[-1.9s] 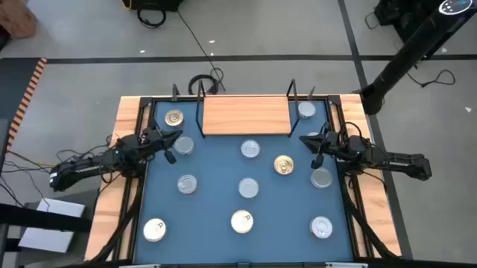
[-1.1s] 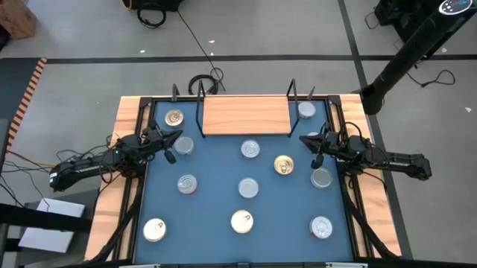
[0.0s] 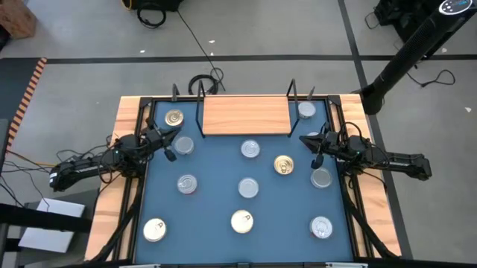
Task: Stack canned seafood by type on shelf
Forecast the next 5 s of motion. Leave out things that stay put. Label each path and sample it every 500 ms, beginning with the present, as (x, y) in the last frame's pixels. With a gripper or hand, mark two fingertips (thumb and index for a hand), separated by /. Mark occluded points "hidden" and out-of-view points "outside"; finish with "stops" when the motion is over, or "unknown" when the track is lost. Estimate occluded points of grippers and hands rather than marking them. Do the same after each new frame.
robot's left gripper: (181, 128)/(181, 129) (182, 134)/(183, 135) (194, 148)/(194, 149) (206, 145)/(206, 146) (224, 139)/(224, 139) (227, 157)/(227, 158) (229, 153)/(229, 154) (233, 159)/(233, 160) (235, 163)/(235, 164) (237, 165)/(236, 166) (247, 163)/(247, 163)

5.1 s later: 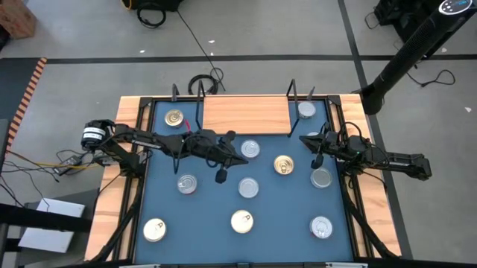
robot's left gripper: (248, 162)/(247, 163) (244, 170)/(244, 171) (244, 171)/(244, 171) (247, 171)/(247, 172) (256, 175)/(255, 175) (268, 172)/(267, 173) (278, 169)/(278, 169) (277, 165)/(275, 169) (277, 165)/(274, 169) (275, 166)/(273, 169) (274, 171)/(273, 172)

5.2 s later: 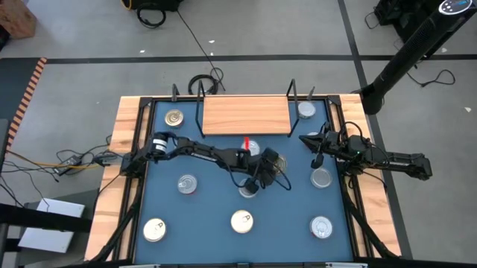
gold-lidded seafood can: (277, 164) (277, 167) (277, 167) (277, 167) (277, 167) hidden hidden (274, 162) (272, 166) (270, 177) (267, 175)
robot's left gripper: (272, 173)/(272, 173) (270, 173)/(270, 173) (270, 172)/(268, 175) (271, 172)/(268, 176) (271, 173)/(270, 174) (270, 172)/(270, 173) (271, 170)/(271, 170) (271, 167)/(271, 167) (269, 169)/(269, 169) (268, 182)/(268, 182) (267, 174)/(267, 174)

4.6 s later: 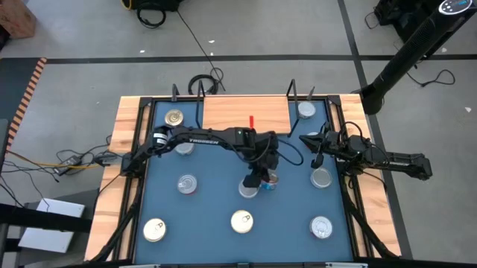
robot's left gripper: (268, 180)/(268, 180) (268, 172)/(268, 172) (270, 164)/(269, 166) (271, 158)/(270, 164) (270, 164)/(266, 175) (268, 162)/(265, 175) (270, 163)/(267, 176) (270, 164)/(268, 175) (268, 160)/(267, 170) (265, 135)/(264, 145) (254, 113)/(254, 122)

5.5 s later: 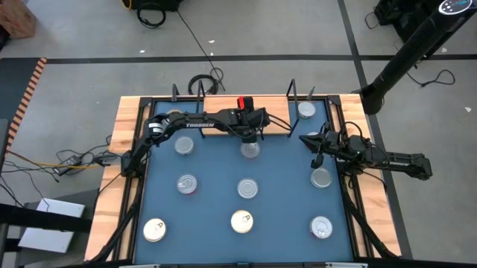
robot's left gripper: (250, 110)/(251, 120) (249, 113)/(250, 124) (247, 112)/(248, 124) (243, 114)/(243, 119) (251, 123)/(251, 123) (259, 127)/(260, 127) (256, 127)/(256, 127) (255, 123)/(255, 123) (248, 107)/(248, 107) (243, 109)/(243, 109) (243, 109)/(243, 109)

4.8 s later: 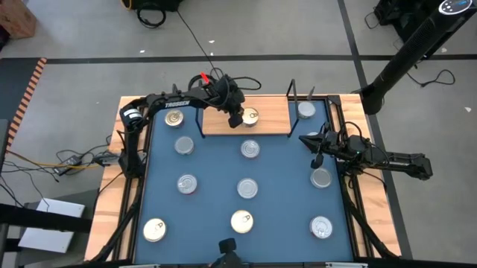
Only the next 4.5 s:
gold-lidded seafood can: (250, 117) (250, 117) (250, 117) (248, 116) (242, 114) (232, 111) (224, 109) (219, 106) stops
human hand: outside outside outside (217, 266)/(220, 263) (210, 266)/(212, 261) (199, 265)/(201, 260) (189, 264)/(192, 258) (186, 261)/(188, 255) (198, 265)/(200, 260) (203, 264)/(206, 258)
robot's left gripper: (243, 110)/(243, 110) (243, 109)/(243, 109) (248, 111)/(248, 111) (243, 111)/(243, 111) (236, 108)/(236, 108) (224, 106)/(224, 106) (217, 101)/(217, 101) (213, 99)/(213, 99) (226, 101)/(226, 101) (232, 102)/(232, 102)

